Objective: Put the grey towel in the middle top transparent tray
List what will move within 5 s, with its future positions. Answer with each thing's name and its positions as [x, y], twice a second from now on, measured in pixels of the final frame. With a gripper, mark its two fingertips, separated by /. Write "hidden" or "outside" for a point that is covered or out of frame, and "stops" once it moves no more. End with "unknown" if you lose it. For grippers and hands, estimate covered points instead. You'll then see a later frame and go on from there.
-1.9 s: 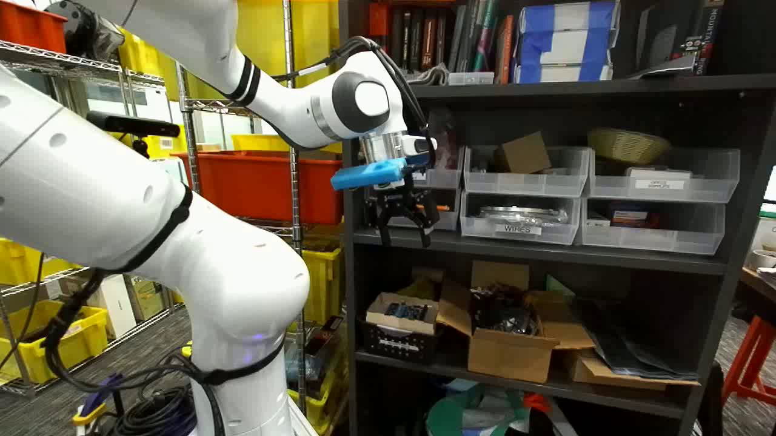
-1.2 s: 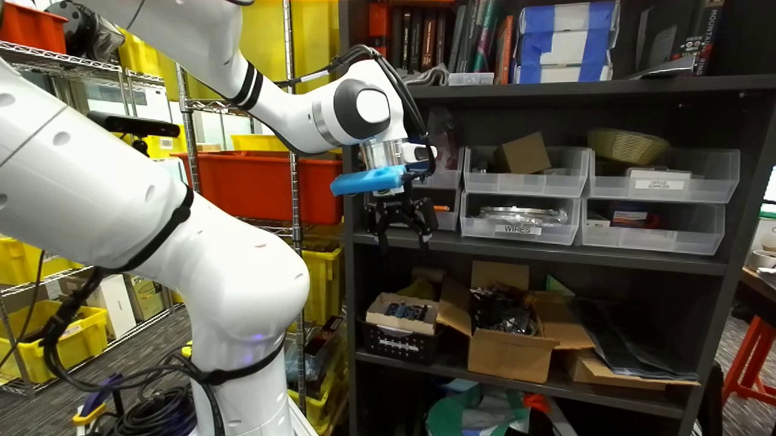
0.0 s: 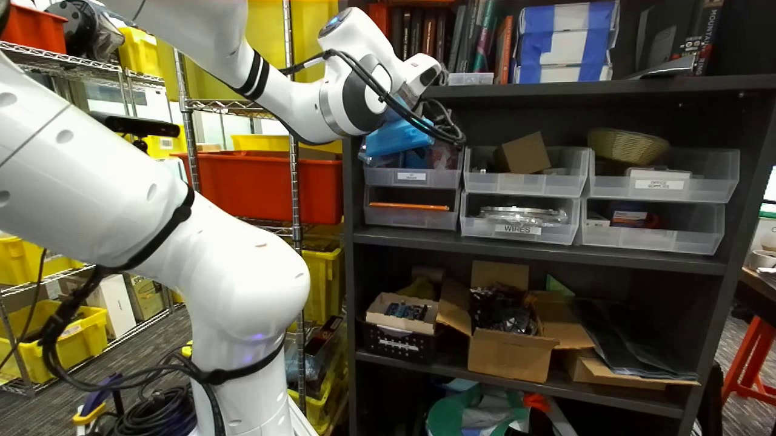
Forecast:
gripper: [460, 149]/[426, 156] [444, 109]/[412, 121] [434, 78]/[403, 96] [420, 69]/[389, 87] [389, 62]/[361, 82] [375, 56]/[348, 78] [376, 60]/[349, 82] [375, 58]/[348, 79] [365, 32]/[338, 51] [404, 2]/[374, 12] [426, 14]/[398, 21]

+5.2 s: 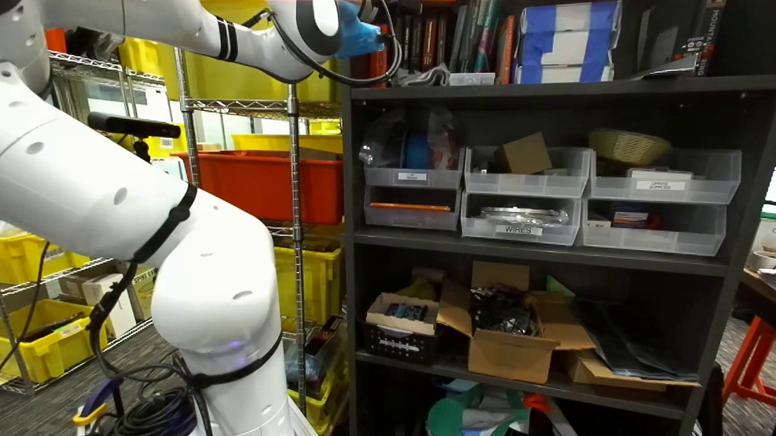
gripper: [427, 13]/[399, 21] [427, 15]/[399, 23] [431, 41]/[405, 47] [420, 54]/[393, 53] [398, 54]/[372, 45] [413, 50]/[390, 39] [438, 54]/[416, 43] [447, 68]/[426, 56] [443, 79]/[423, 68] [436, 84]/[417, 74] [432, 84]/[425, 81]

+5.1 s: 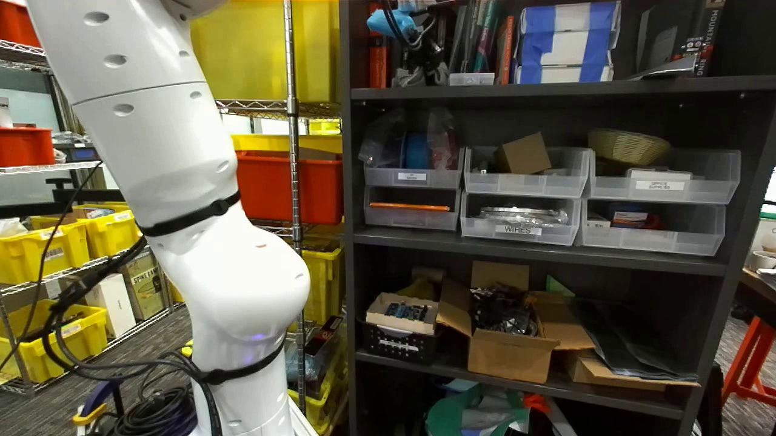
grey towel: [421, 75] [420, 67] [421, 56] [431, 42] [448, 34] [465, 49] [472, 71] [481, 72] [486, 87] [492, 102] [491, 106]
gripper: [431, 83]/[427, 82] [422, 76]/[420, 75] [418, 37]/[416, 35] [428, 0]/outside outside [467, 2]/outside [474, 33]/[473, 29] [488, 32]/[488, 27] [495, 51]/[496, 47] [500, 71]/[501, 67] [509, 82]/[510, 78]

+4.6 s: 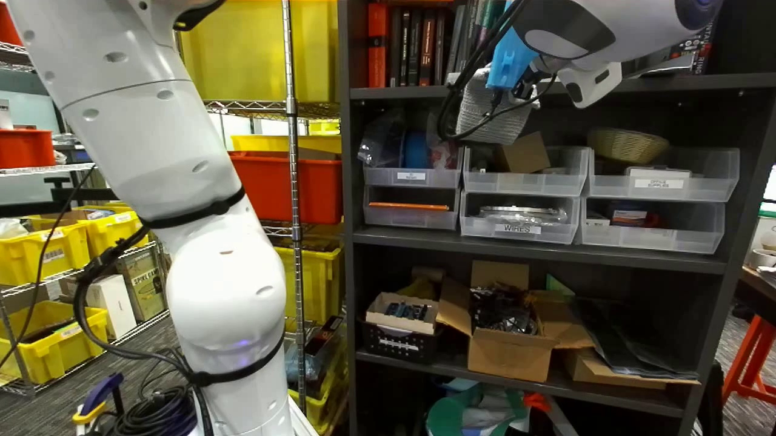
grey towel: [493, 105] [490, 106] [491, 107] [502, 124] [511, 135] [512, 134] [507, 132] [509, 136] [514, 142] [512, 145] [509, 147]
gripper: [504, 74]/[505, 70] [505, 82]/[506, 78] [496, 73]/[498, 69] [516, 97]/[517, 94] [527, 112]/[528, 109] [525, 105]/[527, 102] [516, 103]/[517, 99] [520, 115]/[521, 112] [527, 121]/[529, 118] [519, 120]/[521, 118] [514, 124]/[517, 119]

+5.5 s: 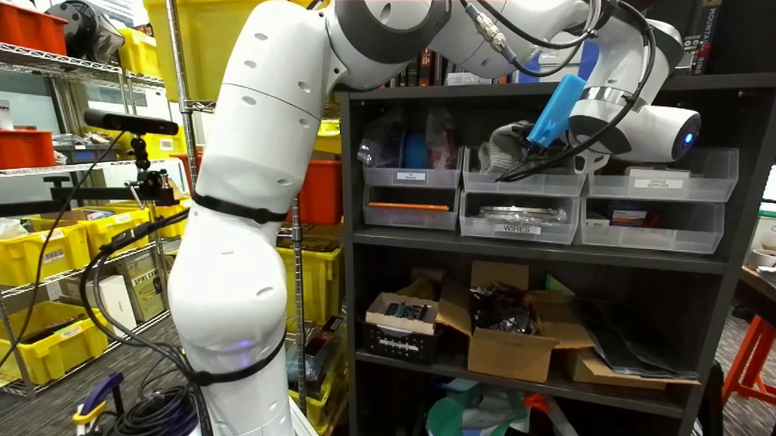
grey towel: [509, 150] [513, 154] [519, 153] [520, 150] [519, 151] [523, 189] [491, 387] [486, 414] stops
gripper: [514, 133]/[526, 112] [525, 142]/[545, 110] [537, 141]/[559, 107] [538, 139]/[558, 105] [516, 136]/[522, 120] [503, 125]/[503, 125] [486, 123]/[486, 122] [481, 123]/[481, 122] [470, 135]/[470, 135] [459, 125]/[459, 125] [441, 90]/[441, 89]

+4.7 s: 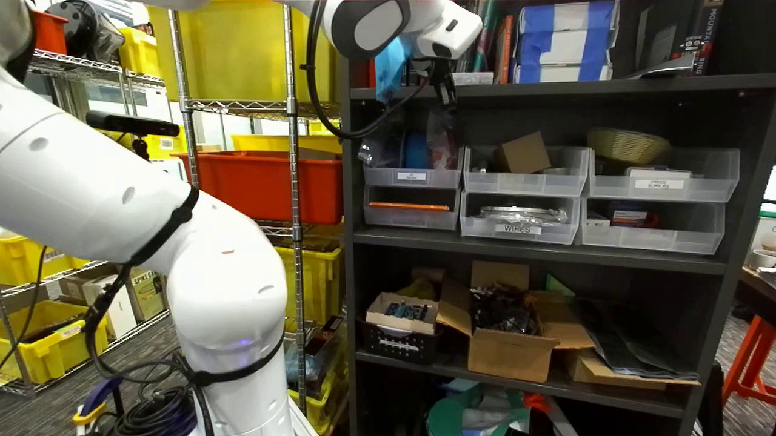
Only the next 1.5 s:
gripper: [454, 114]/[454, 113] [435, 83]/[435, 83] [406, 88]/[405, 85] [406, 91]/[403, 84]

